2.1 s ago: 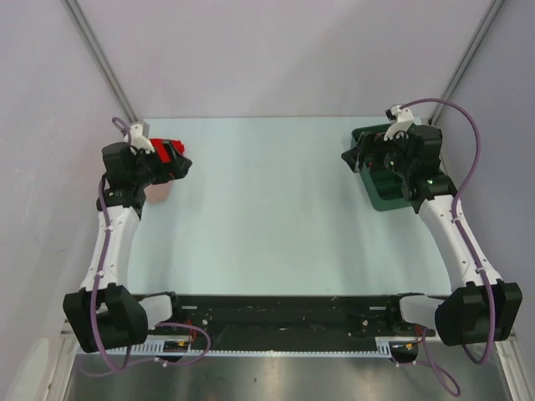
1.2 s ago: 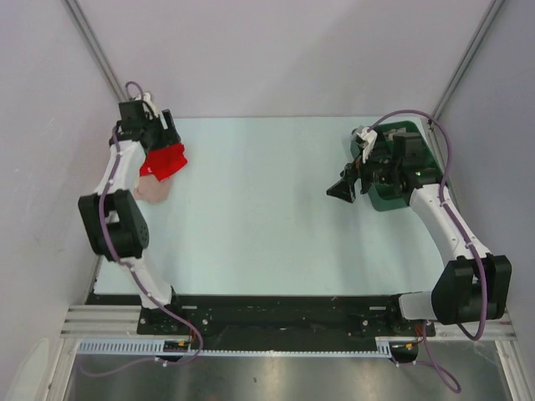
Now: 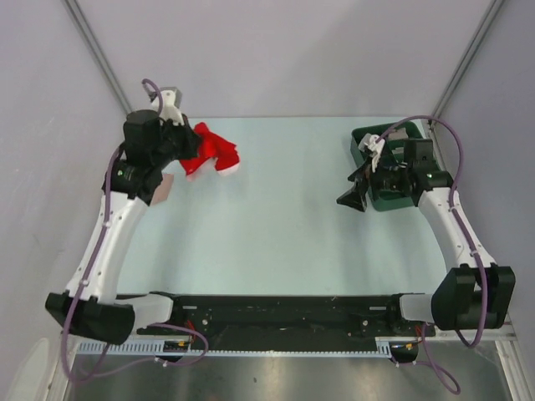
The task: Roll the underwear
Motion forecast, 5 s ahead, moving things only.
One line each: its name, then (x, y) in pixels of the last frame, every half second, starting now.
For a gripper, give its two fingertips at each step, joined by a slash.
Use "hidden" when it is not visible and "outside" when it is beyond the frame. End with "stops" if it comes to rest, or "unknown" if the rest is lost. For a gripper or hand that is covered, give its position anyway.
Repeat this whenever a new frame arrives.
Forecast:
red underwear: (211, 151) (292, 220) (289, 230) (289, 230) (290, 229) (302, 219) (303, 220) (303, 220) (288, 207) (288, 209) (284, 225)
robot's left gripper: (202, 138)/(202, 138) (283, 201)/(283, 201) (237, 200)/(262, 206) (238, 233)/(260, 239) (242, 245)/(263, 250) (264, 235)/(286, 245) (268, 235)/(287, 244) (276, 236)/(276, 236) (262, 208)/(262, 208) (242, 209)/(242, 209) (265, 192)/(265, 192)
robot's right gripper: (337, 200)/(346, 180) (333, 228)/(336, 196) (317, 257)/(318, 231) (304, 251)/(311, 233) (314, 231)/(315, 230) (320, 212)/(331, 197) (311, 240)/(320, 229) (313, 236)/(313, 236) (327, 198)/(327, 198) (356, 182)/(356, 182) (327, 189)/(327, 189)

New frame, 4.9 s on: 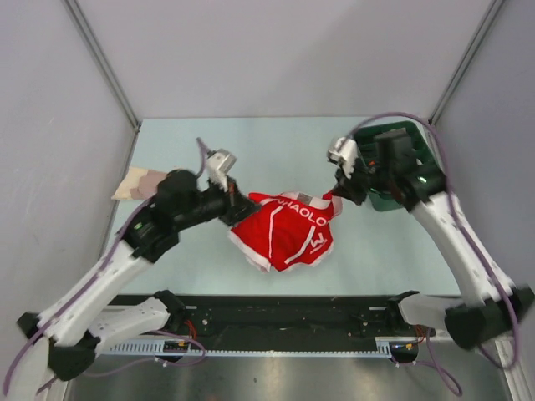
red underwear: (285, 229) (282, 207) (282, 206) (282, 206) (281, 210) (300, 246) (301, 247) (301, 247) (301, 247) (297, 235) (291, 208)
robot's left gripper: (260, 205)/(260, 205) (241, 161)/(264, 159) (202, 200)/(229, 204) (207, 217)/(232, 221) (210, 222)/(233, 225) (222, 232)/(244, 232) (237, 219)/(257, 218) (241, 211)/(260, 212) (252, 209)/(256, 210) (252, 194)/(252, 194) (252, 166)/(252, 166)
robot's right gripper: (332, 192)/(332, 192) (331, 189)/(339, 180) (323, 246)/(317, 231) (322, 238)/(318, 226) (326, 246)/(326, 246) (321, 282)/(316, 269) (305, 202)/(305, 189) (298, 200)/(299, 188) (295, 199)/(295, 197) (296, 188)/(296, 188) (303, 163)/(303, 163)

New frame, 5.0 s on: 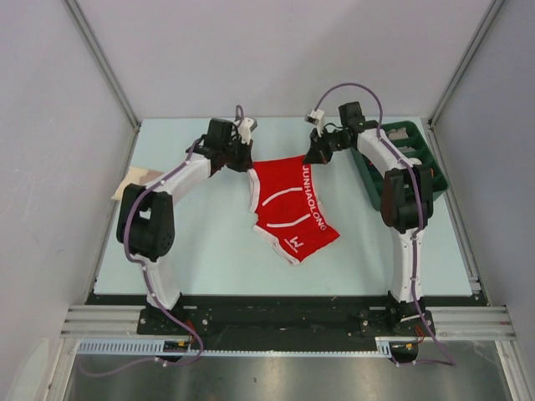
red underwear: (291, 207) (294, 213) (303, 223) (309, 227) (313, 231) (311, 231) (310, 232) (311, 233) (311, 233) (308, 230) (304, 227)
robot's left gripper: (252, 165)/(252, 165) (264, 181)/(264, 181) (276, 220)/(276, 220) (288, 239)/(288, 239) (288, 248)/(288, 248) (286, 253)/(291, 260) (281, 237)/(285, 240) (289, 246)/(292, 248) (284, 232)/(292, 237) (275, 221)/(281, 223) (267, 212)/(275, 214)
robot's right gripper: (303, 162)/(303, 162) (312, 176)/(312, 176) (323, 203)/(323, 203) (332, 217)/(332, 217) (336, 229)/(336, 228) (344, 239)/(343, 232) (325, 227)/(325, 225) (330, 240)/(330, 240) (327, 227)/(327, 226) (319, 213)/(320, 213) (321, 207)/(323, 204)

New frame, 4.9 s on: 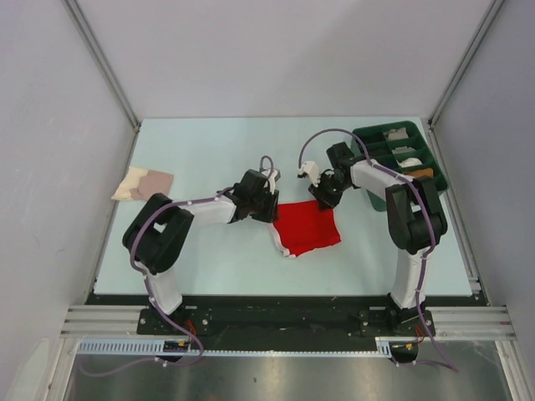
red underwear: (305, 227) (301, 227) (299, 226) (299, 226) (301, 228) (310, 236) (316, 240) (318, 237) (318, 233) (317, 228) (314, 223)
robot's left gripper: (271, 215)/(277, 217) (236, 184)/(260, 197) (274, 236)/(285, 264) (286, 243)/(291, 269) (294, 246)/(296, 260) (295, 254)/(295, 254) (300, 258)/(300, 258) (297, 245)/(297, 245) (298, 243)/(298, 243) (297, 225)/(297, 225) (294, 217)/(294, 217)
robot's right gripper: (321, 209)/(322, 207) (329, 236)/(323, 209) (335, 252)/(326, 233) (334, 247)/(330, 236) (333, 243)/(333, 241) (337, 251)/(337, 250) (343, 258)/(343, 257) (341, 244)/(341, 243) (342, 245)/(342, 243) (339, 224)/(339, 223) (336, 216)/(336, 214)

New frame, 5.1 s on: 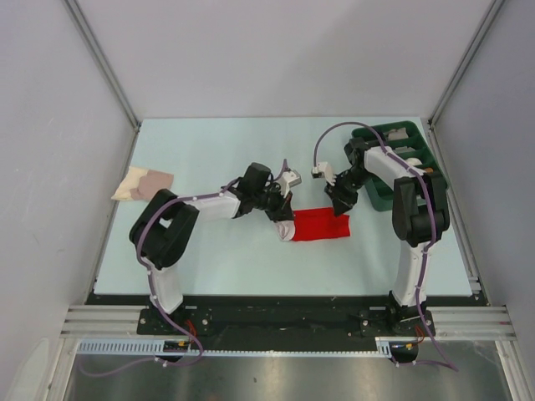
red underwear: (314, 224) (314, 223) (313, 223) (312, 226) (310, 229) (304, 230) (296, 226) stops
robot's left gripper: (294, 218)/(294, 218) (283, 200)/(293, 209) (282, 200)/(293, 209) (268, 233)/(281, 239) (277, 246)/(291, 241) (279, 235)/(288, 227) (265, 209)/(278, 203) (239, 185)/(263, 187) (244, 217)/(264, 226) (275, 259)/(284, 287) (288, 267)/(294, 296)
robot's right gripper: (336, 215)/(337, 213) (340, 197)/(343, 190) (332, 211)/(337, 199) (332, 220)/(335, 214) (330, 238)/(331, 237) (321, 243)/(326, 242) (332, 230)/(336, 208) (320, 261)/(306, 240) (321, 258)/(309, 242) (316, 250)/(313, 245) (316, 256)/(315, 254)

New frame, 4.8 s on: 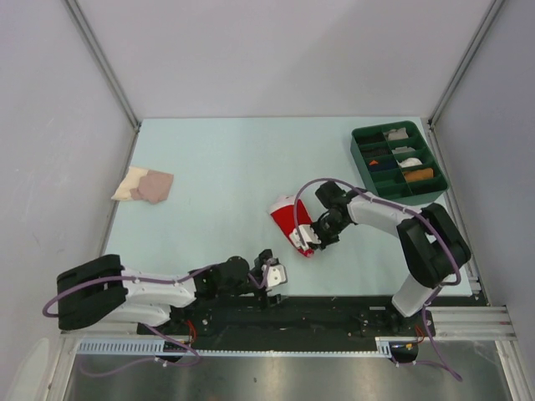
red underwear: (294, 226) (303, 236) (311, 247) (310, 249) (311, 247) (310, 246) (306, 244) (311, 257) (315, 262) stops
robot's left gripper: (282, 266)/(288, 295) (300, 266)/(306, 293) (312, 267)/(317, 285) (315, 272)/(315, 272) (310, 261)/(310, 261) (309, 259)/(309, 259) (293, 251)/(299, 252) (286, 277)/(291, 294) (313, 266)/(316, 287) (313, 274)/(313, 274) (306, 264)/(306, 264)
robot's right gripper: (314, 249)/(313, 247) (318, 270)/(318, 269) (320, 272)/(319, 272) (322, 272)/(318, 265) (330, 255)/(324, 241) (322, 271)/(313, 256) (316, 262)/(313, 256) (318, 273)/(316, 270) (322, 276)/(321, 274) (325, 267)/(321, 259) (327, 271)/(319, 256)

